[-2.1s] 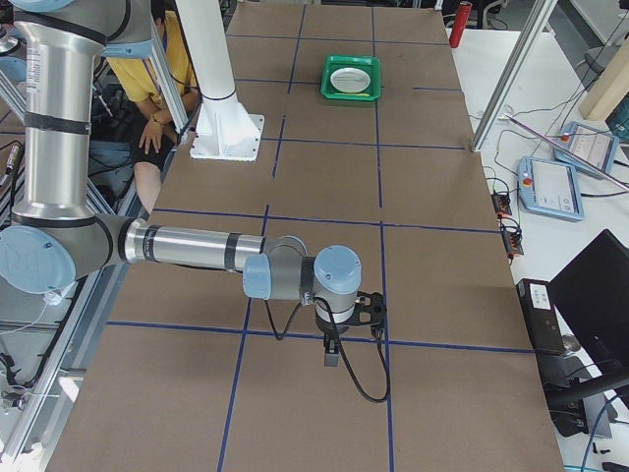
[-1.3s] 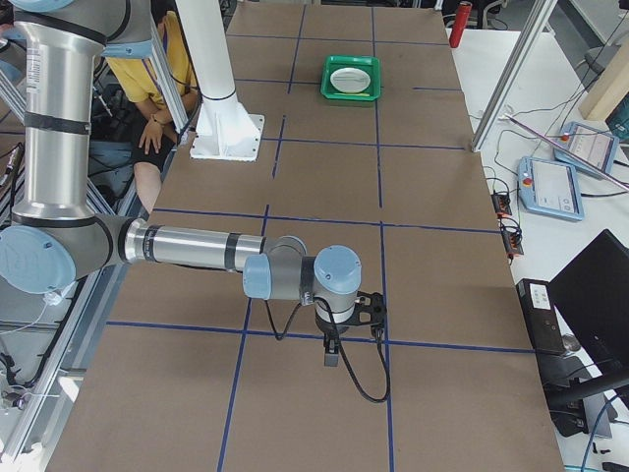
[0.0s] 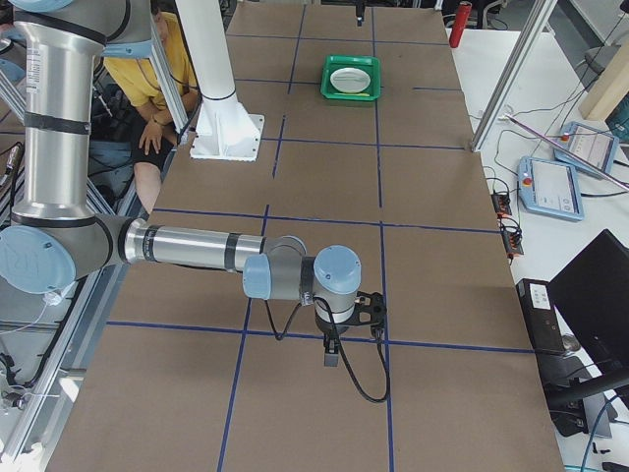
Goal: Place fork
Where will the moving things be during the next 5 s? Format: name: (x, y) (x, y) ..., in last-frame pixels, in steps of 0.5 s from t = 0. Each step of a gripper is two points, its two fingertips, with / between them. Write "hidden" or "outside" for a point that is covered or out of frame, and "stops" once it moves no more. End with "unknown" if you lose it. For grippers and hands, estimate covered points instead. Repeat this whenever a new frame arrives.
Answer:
robot's left gripper: (360, 26)/(358, 30) (362, 50)/(361, 57) (360, 64)/(359, 72) (355, 74)/(354, 83) (354, 76)/(353, 84) stops

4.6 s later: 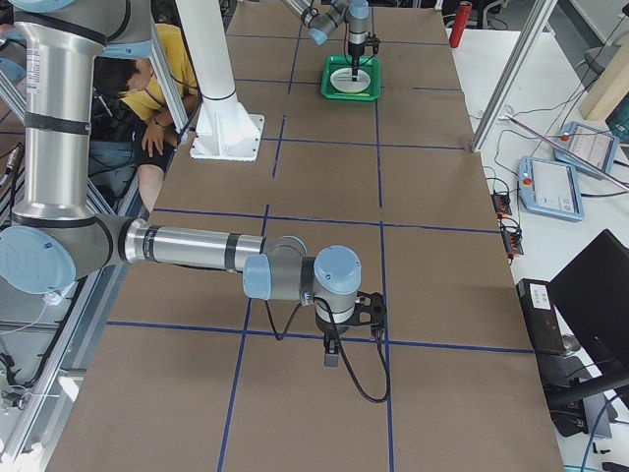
pale plastic fork: (351, 81) (350, 80) (350, 79) (351, 73) (353, 65) (354, 60) (353, 62) stops
robot's left gripper: (353, 80)/(352, 84) (353, 81)/(352, 84) (352, 81)/(352, 83) (352, 80)/(352, 82) (357, 69)/(357, 70) (354, 62)/(355, 63) (353, 65)/(354, 67) (354, 67)/(354, 68) (354, 66)/(354, 69) (356, 63)/(356, 66) (364, 48)/(365, 52)

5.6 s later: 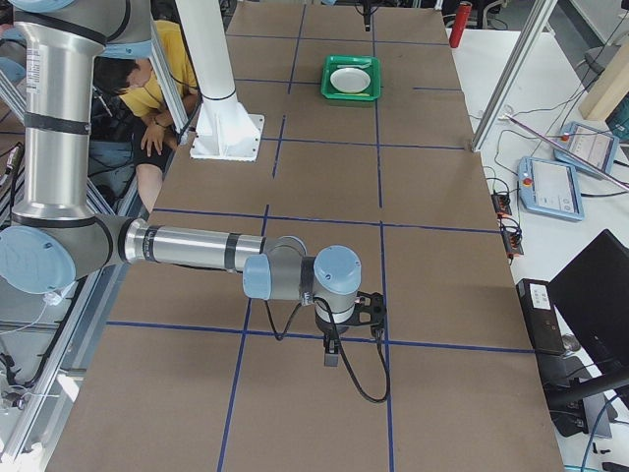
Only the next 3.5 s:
robot's left gripper: (366, 24)/(366, 34) (370, 1)/(367, 11) outside/(363, 3) outside/(361, 1) stops

